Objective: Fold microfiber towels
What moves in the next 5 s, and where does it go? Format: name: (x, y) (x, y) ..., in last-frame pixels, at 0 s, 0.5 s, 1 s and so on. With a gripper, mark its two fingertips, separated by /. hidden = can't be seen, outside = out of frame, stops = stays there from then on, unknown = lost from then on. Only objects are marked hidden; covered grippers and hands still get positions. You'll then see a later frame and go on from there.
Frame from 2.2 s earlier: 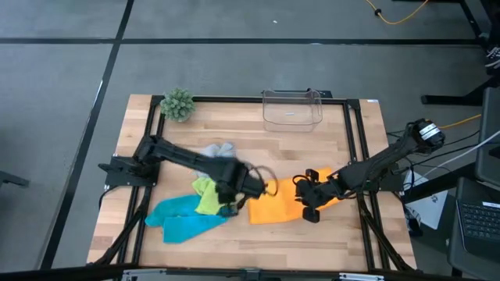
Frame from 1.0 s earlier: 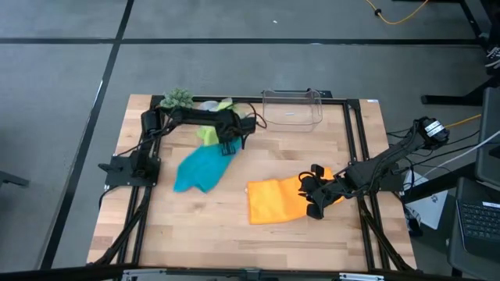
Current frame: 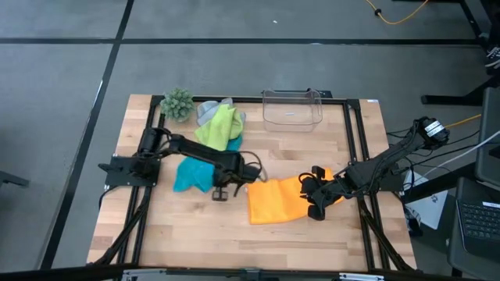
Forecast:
orange microfiber towel: (293, 197) (293, 197) (293, 197) (292, 198) (288, 201) (285, 205) (285, 205) (284, 203) (277, 198) (267, 193) (267, 193)
teal microfiber towel: (206, 165) (198, 157) stops
robot's left gripper: (217, 182)/(217, 182) (185, 162)/(185, 162) (200, 159)/(200, 159) (227, 165)/(227, 165) (229, 158)/(229, 158) stops
robot's right gripper: (300, 198)/(301, 194) (300, 198)/(301, 194) (300, 196)/(300, 192) (284, 203)/(284, 199) (268, 210)/(267, 206) (269, 214)/(267, 210) (284, 213)/(283, 209) (304, 194)/(305, 191) (294, 174)/(295, 171) (267, 170)/(267, 166) (265, 203)/(264, 200)

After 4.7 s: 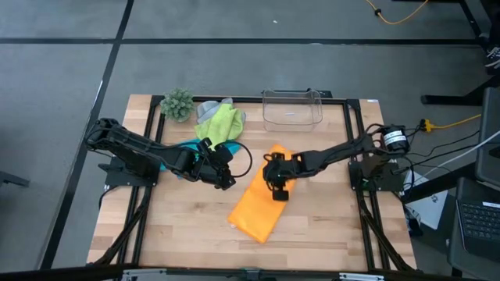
orange microfiber towel: (267, 193) (267, 193) (278, 193) (286, 192) (289, 193) (294, 197) stops
robot's left gripper: (230, 159)/(230, 159) (230, 159)/(230, 159) (230, 159)/(230, 159) (230, 159)/(230, 159) (230, 159)/(230, 159) (231, 159)/(231, 159) (231, 159)/(231, 159) (231, 159)/(231, 159) (232, 165)/(232, 165) (237, 181)/(237, 181) (258, 202)/(257, 208)
robot's right gripper: (267, 184)/(267, 180) (270, 207)/(269, 204) (289, 206)/(288, 202) (292, 204)/(291, 201) (291, 222)/(289, 219) (303, 233)/(301, 230) (303, 235)/(302, 231) (326, 238)/(326, 234) (332, 244)/(334, 239) (319, 239)/(323, 226) (321, 240)/(324, 226)

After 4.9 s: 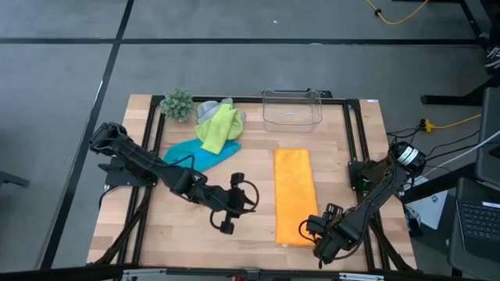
robot's left gripper: (256, 205)/(255, 210) (270, 211)/(268, 219) (273, 221)/(271, 229) (272, 225)/(270, 233) (274, 229)/(272, 237) (274, 230)/(272, 238) (276, 230)/(274, 239) (276, 227)/(273, 236) (276, 230)/(274, 239) stops
robot's right gripper: (320, 240)/(324, 226) (317, 253)/(314, 238) (315, 249)/(312, 236) (314, 245)/(312, 235) (310, 239)/(310, 236) (300, 232)/(300, 232) (298, 232)/(298, 232) (296, 234)/(296, 234) (295, 235)/(295, 235) stops

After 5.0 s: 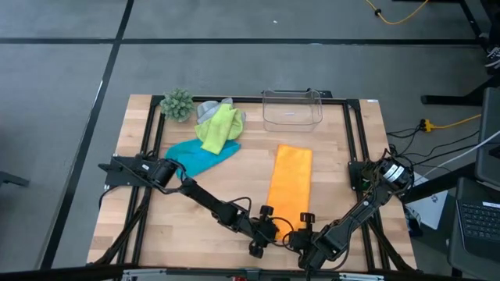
orange microfiber towel: (289, 193) (289, 193) (283, 195) (273, 201) (263, 197) (256, 191) (258, 187) (257, 187) (256, 187) stops
robot's left gripper: (278, 230)/(276, 239) (277, 229)/(277, 230) (278, 224)/(278, 224) (270, 203)/(270, 203) (257, 187)/(257, 187) (277, 163)/(277, 163) (270, 158)/(270, 158) (250, 168)/(250, 168) (236, 183)/(236, 183) (234, 179)/(234, 180) (231, 180)/(229, 186)
robot's right gripper: (295, 238)/(295, 238) (294, 239)/(294, 238) (291, 225)/(291, 224) (287, 211)/(287, 210) (283, 199)/(283, 198) (285, 190)/(285, 190) (290, 176)/(290, 176) (270, 189)/(270, 189) (257, 207)/(257, 206) (256, 214)/(257, 210) (261, 221)/(261, 217)

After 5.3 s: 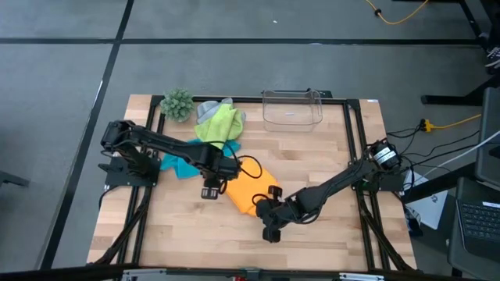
robot's left gripper: (216, 177)/(215, 183) (193, 173)/(193, 179) (197, 167)/(197, 174) (206, 169)/(205, 174) (221, 177)/(220, 182) stops
robot's right gripper: (258, 217)/(259, 212) (254, 213)/(255, 209) (249, 209)/(249, 201) (248, 210)/(249, 199) (246, 213)/(245, 203) (243, 217)/(242, 206) (241, 212)/(241, 202) (241, 207)/(241, 206) (250, 210)/(250, 209) (253, 226)/(252, 218) (247, 208)/(248, 200)

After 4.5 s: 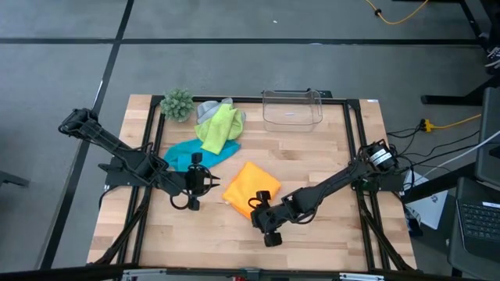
orange microfiber towel: (252, 190) (252, 190) (252, 190) (252, 190) (253, 190) (253, 191) (252, 192) (247, 197) (242, 203) (237, 209) (252, 172)
robot's right gripper: (253, 226)/(252, 218) (246, 209)/(248, 201) (249, 206)/(251, 200) (245, 199)/(246, 192) (255, 181)/(257, 176) (264, 174)/(267, 169) (265, 183)/(267, 179) (259, 190)/(261, 186) (255, 199)/(256, 195) (249, 192)/(249, 192) (261, 137)/(261, 136)

